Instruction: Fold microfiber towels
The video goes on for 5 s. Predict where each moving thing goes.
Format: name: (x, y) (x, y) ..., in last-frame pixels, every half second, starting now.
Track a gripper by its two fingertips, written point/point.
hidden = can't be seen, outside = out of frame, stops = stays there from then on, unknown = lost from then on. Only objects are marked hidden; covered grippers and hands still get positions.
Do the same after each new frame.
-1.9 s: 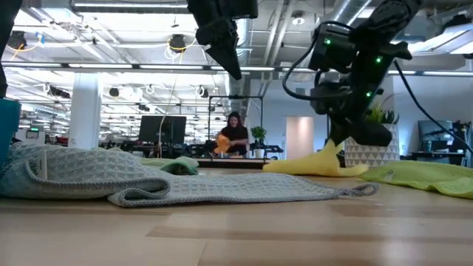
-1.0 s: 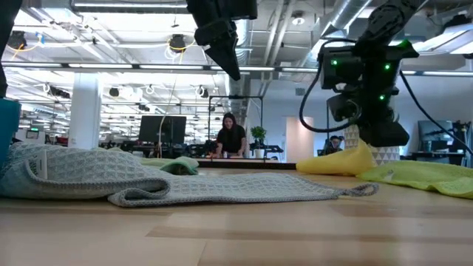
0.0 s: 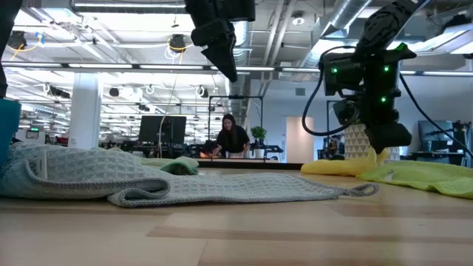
yellow microfiber towel: (346, 166) (345, 167) (345, 167) (345, 167) (345, 167) (345, 167) (345, 167) (343, 167) (335, 167) (311, 167) (257, 161)
robot's left gripper: (236, 79)/(235, 81) (235, 81)/(234, 82) (273, 90)/(271, 94) (318, 124)/(320, 132) (343, 146)/(345, 155) (341, 158)/(344, 167) (338, 158)/(340, 168) (325, 165)/(328, 173) (316, 172)/(316, 173) (294, 177)/(294, 177) (231, 160)/(231, 160)
robot's right gripper: (377, 154)/(373, 145) (360, 129)/(359, 120) (351, 89)/(353, 86) (350, 75)/(351, 74) stops

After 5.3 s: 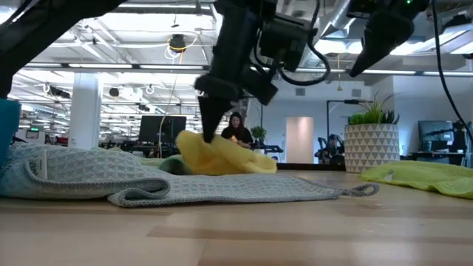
yellow microfiber towel: (222, 157) (213, 151) (200, 137) (188, 116) (171, 107) (122, 100) (69, 96) (107, 92) (124, 109) (115, 115) (47, 103)
robot's left gripper: (205, 141)/(205, 141) (194, 138)/(194, 138) (187, 92)/(187, 92) (171, 65)/(171, 65) (160, 52)/(160, 52) (85, 47)/(85, 47) outside (137, 6)/(137, 6) (196, 47)/(196, 47) (114, 62)/(114, 62) (52, 53)/(52, 53)

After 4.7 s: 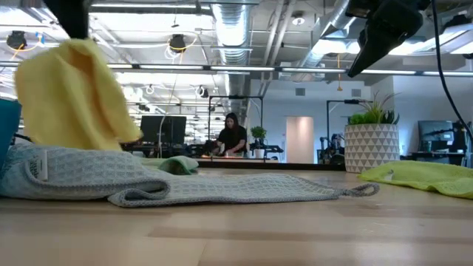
yellow microfiber towel: (72, 102) (30, 103) (7, 107) hidden hidden hidden hidden hidden hidden hidden hidden
robot's left gripper: (84, 51)/(84, 51) (19, 48)/(19, 48) outside outside outside outside outside outside outside outside outside
robot's right gripper: (353, 74)/(350, 76) (352, 73)/(349, 76) (352, 73)/(349, 76) (354, 65)/(347, 72) (348, 60)/(341, 68) (348, 59)/(342, 68) (348, 59)/(341, 67) (348, 59)/(341, 67) (331, 48)/(325, 57) (260, 87)/(253, 84) (203, 128)/(200, 119)

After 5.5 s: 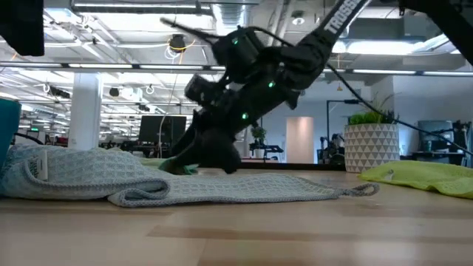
pale green microfiber towel: (157, 165) (159, 164) (164, 162) (177, 153) (185, 147) (186, 144) (187, 142) stops
robot's left gripper: (25, 55)/(35, 56) (37, 59)/(47, 60) (37, 59)/(48, 60) (45, 104)/(52, 108) (56, 147)/(68, 151) (92, 151)/(104, 154) (152, 138)/(162, 140) (172, 136)/(181, 137) (180, 131)/(190, 132) (183, 144)/(192, 147) (180, 150)/(189, 153)
robot's right gripper: (173, 166)/(173, 151) (179, 168)/(181, 151) (197, 164)/(197, 163) (229, 140)/(229, 139) (237, 103)/(237, 103) (232, 98)/(233, 97) (229, 84)/(229, 84) (228, 81)/(229, 80) (229, 81)/(229, 80) (229, 81)/(229, 81) (228, 77)/(228, 77)

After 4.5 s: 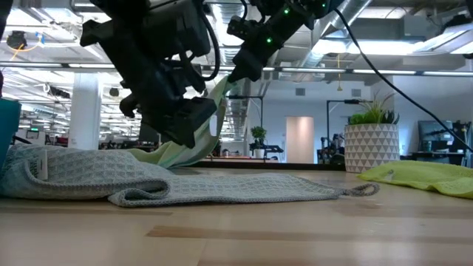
pale green microfiber towel: (188, 140) (186, 139) (187, 139) (194, 141) (201, 142) (208, 142) (211, 142) stops
robot's left gripper: (183, 144)/(192, 147) (180, 150)/(189, 153) (163, 160)/(172, 165) (148, 171)/(150, 173) (165, 151)/(165, 151) (206, 153)/(209, 156) (233, 159)/(235, 165) (251, 169)/(251, 174) (250, 171)/(250, 176) (247, 178)/(246, 180) (228, 173)/(228, 173)
robot's right gripper: (229, 81)/(229, 81) (228, 77)/(228, 77) (228, 72)/(228, 72) (231, 75)/(232, 75) (238, 73)/(238, 73) (242, 71)/(242, 70) (242, 74)/(242, 74) (242, 74)/(242, 74) (242, 74)/(242, 74) (242, 74)/(242, 74) (254, 72)/(254, 72)

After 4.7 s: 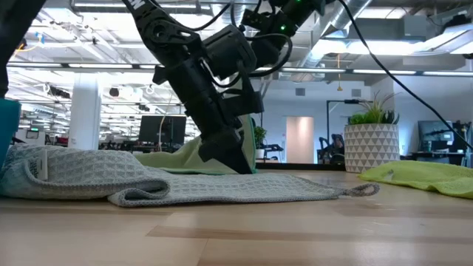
pale green microfiber towel: (211, 142) (212, 139) (211, 132) (200, 114) (195, 102) (190, 98) (185, 99) (196, 105) (218, 125) (214, 138) (197, 145)
robot's left gripper: (245, 181)/(245, 181) (214, 156)/(214, 157) (182, 82)/(182, 82) (160, 37)/(160, 37) (157, 20)/(157, 20) outside outside outside (154, 49)/(154, 49) (137, 88)/(137, 88) (107, 100)/(107, 100)
robot's right gripper: (244, 74)/(244, 74) (262, 75)/(262, 75) (280, 84)/(280, 84) (283, 84)/(283, 84) (265, 62)/(265, 62) (271, 57)/(271, 57) (273, 57)/(273, 57) (286, 58)/(285, 58) (303, 84)/(303, 84) (279, 85)/(278, 85) (239, 101)/(239, 101)

